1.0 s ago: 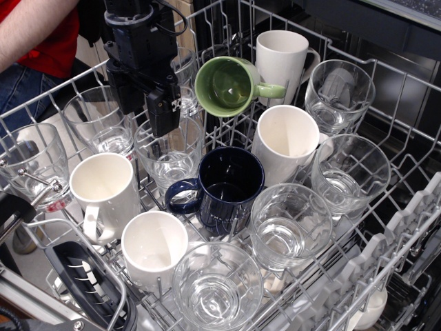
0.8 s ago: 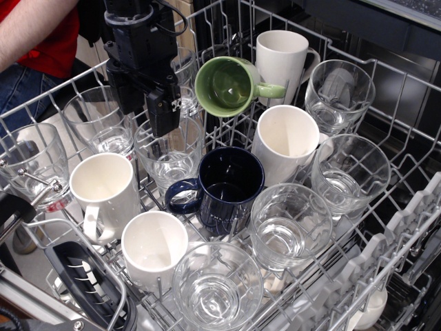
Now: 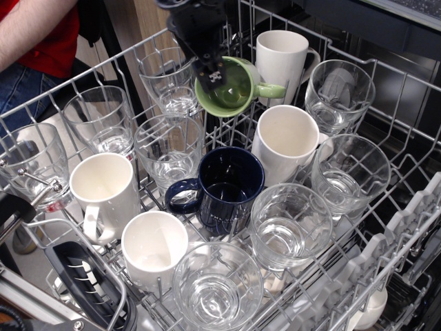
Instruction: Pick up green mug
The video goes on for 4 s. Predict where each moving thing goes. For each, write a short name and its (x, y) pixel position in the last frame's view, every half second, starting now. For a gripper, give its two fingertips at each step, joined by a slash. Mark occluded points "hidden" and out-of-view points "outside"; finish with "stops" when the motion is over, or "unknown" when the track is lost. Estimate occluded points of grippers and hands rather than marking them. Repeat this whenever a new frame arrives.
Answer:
green mug: (232, 87) (232, 87) (232, 87) (232, 87) (235, 82) (237, 78) (237, 73) (238, 57) (238, 44)
black robot gripper: (207, 93)/(214, 90) (218, 85)/(224, 83) (222, 79)/(228, 77) (227, 88)/(236, 86) (225, 72)/(232, 76) (206, 66)/(215, 70) (201, 59)/(212, 63) (198, 42)/(210, 44) (194, 28)/(209, 29)

